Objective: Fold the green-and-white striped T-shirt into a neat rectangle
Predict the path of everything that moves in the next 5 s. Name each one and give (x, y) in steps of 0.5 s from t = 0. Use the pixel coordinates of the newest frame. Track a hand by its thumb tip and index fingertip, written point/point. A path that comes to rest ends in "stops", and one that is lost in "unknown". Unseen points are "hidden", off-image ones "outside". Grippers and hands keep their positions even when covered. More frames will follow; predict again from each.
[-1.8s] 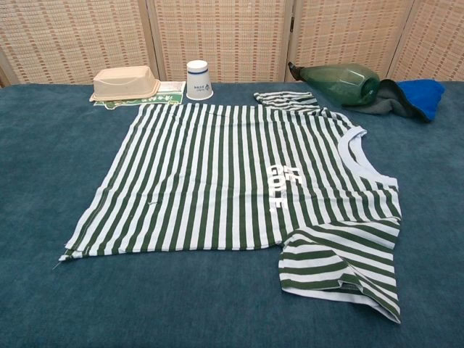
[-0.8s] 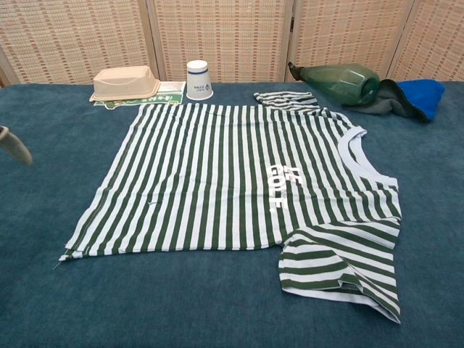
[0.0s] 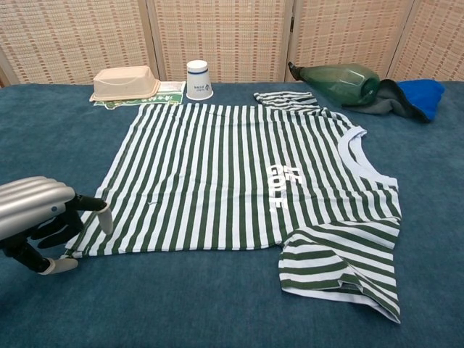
left robot hand: (76, 263)/(109, 232) (85, 260)/(115, 228) (93, 245)/(115, 225) (101, 231)/(116, 221) (107, 219)/(117, 215) (104, 219)/(114, 216) (101, 221)/(111, 219) (101, 222)/(111, 219) (101, 223)/(111, 219) (101, 222)/(111, 218) (88, 213)/(99, 208)
right robot hand: outside outside outside outside outside (452, 202)/(431, 157) (420, 235)/(384, 200) (392, 239)/(353, 204) (383, 236)/(356, 214) (376, 235)/(361, 223) (381, 228)/(368, 217)

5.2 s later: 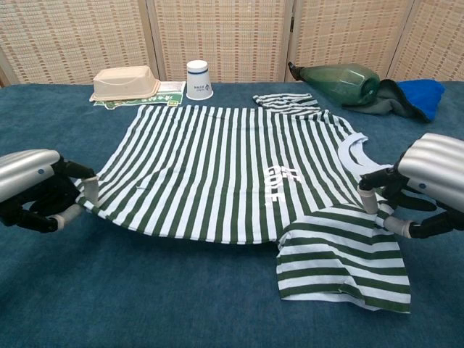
green-and-white striped T-shirt: (248, 189) (247, 203) (245, 229) (233, 255) (232, 260) (236, 245) (236, 232) (232, 225) (226, 217) (222, 213) (222, 210)
left robot hand: (80, 208)/(92, 202) (20, 225)/(31, 216) outside outside outside (4, 202)/(19, 199) (65, 178)/(77, 176) (86, 169)/(97, 166) (93, 162)/(104, 159) (92, 159)/(102, 156) (93, 158)/(105, 154)
right robot hand: (385, 223)/(372, 212) (426, 235)/(412, 226) (463, 274)/(461, 266) outside outside (429, 254)/(407, 243) (369, 206)/(356, 196) (353, 196)/(344, 189) (341, 186)/(332, 178) (328, 172)/(320, 165) (323, 165)/(316, 158)

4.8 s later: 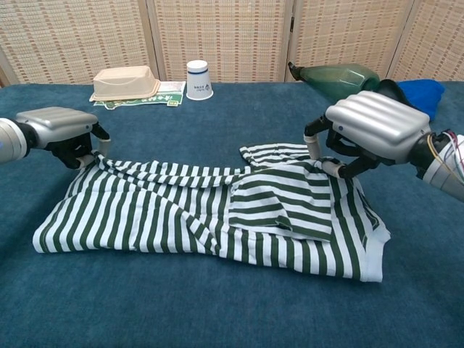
left robot hand: (93, 158)/(103, 155) (94, 157)/(107, 152) (91, 158)/(114, 138) (83, 160)/(116, 117) (70, 157)/(104, 107) (57, 154)/(89, 101) (49, 158)/(82, 102) (46, 160)/(78, 105) (37, 158)/(69, 101) (18, 159)/(52, 98) (3, 166)/(37, 104)
right robot hand: (323, 166)/(315, 159) (324, 164)/(317, 157) (327, 162)/(321, 155) (331, 162)/(319, 149) (338, 165)/(310, 126) (344, 188)/(312, 139) (341, 221)/(322, 197) (332, 213)/(322, 199) (322, 165)/(319, 159) (311, 112)/(303, 97) (304, 107)/(288, 84)

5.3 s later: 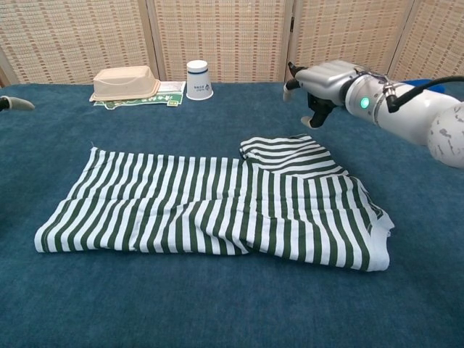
left robot hand: (0, 168)/(33, 108) (0, 174)/(24, 115) (0, 183)/(19, 126) (0, 187)/(20, 130) (0, 189)/(24, 132) (0, 190)/(27, 134) (0, 191)/(27, 135) (0, 190)/(27, 134) (0, 191)/(27, 135) (0, 193)/(29, 137) (0, 194)/(30, 139)
right robot hand: (302, 120)/(286, 100) (301, 135)/(286, 120) (303, 148)/(288, 135) (310, 153)/(296, 140) (312, 155)/(298, 141) (311, 154)/(300, 141) (308, 150)/(300, 140) (307, 141)/(299, 132) (311, 138)/(300, 131) (323, 158)/(308, 153) (341, 184)/(314, 174)

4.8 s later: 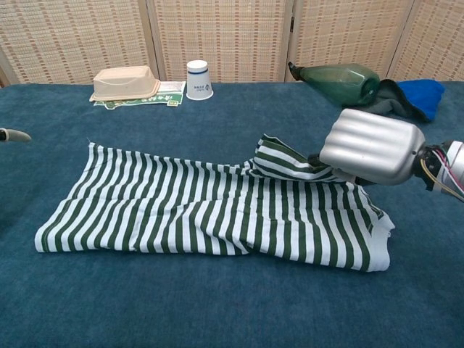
left robot hand: (0, 194)/(30, 139) (0, 194)/(28, 139) (0, 192)/(23, 136) (0, 190)/(23, 133) (0, 191)/(18, 134) (0, 185)/(25, 128) (17, 191)/(60, 149) (51, 188)/(84, 164) (63, 193)/(98, 172) (73, 196)/(111, 176) (77, 193)/(115, 171)
right robot hand: (333, 172)/(317, 166) (350, 196)/(311, 182) (346, 189)/(308, 175) (319, 173)/(287, 160) (292, 196)/(262, 185) (300, 175)/(268, 163) (388, 136)/(347, 104) (440, 145)/(394, 104) (447, 147)/(401, 105) (453, 148)/(407, 107) (456, 149)/(411, 107)

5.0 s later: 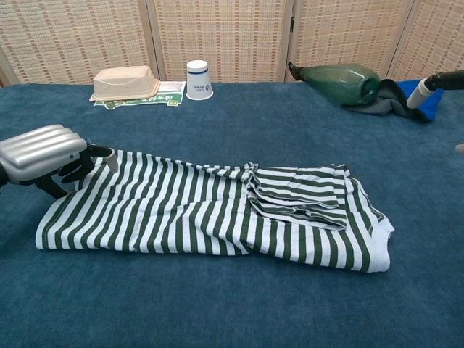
green-and-white striped T-shirt: (219, 210) (218, 209) (218, 209) (215, 209) (163, 207) (147, 207) (164, 203) (191, 202) (212, 203) (218, 206) (219, 206)
left robot hand: (77, 193)/(115, 171) (78, 188)/(97, 177) (80, 189)/(92, 182) (68, 185)/(80, 177) (19, 176)/(26, 168) (15, 168)/(28, 161) (85, 140)/(99, 135) (169, 132)/(182, 129) (236, 148)/(249, 147) (260, 173)/(270, 170) (273, 183)/(286, 169)
right robot hand: (456, 149)/(411, 107) (455, 152)/(410, 110) (456, 152)/(411, 109) (452, 151)/(407, 108) (454, 148)/(409, 104) (462, 139)/(421, 94) (463, 132)/(440, 86) (463, 122)/(458, 76) outside outside outside

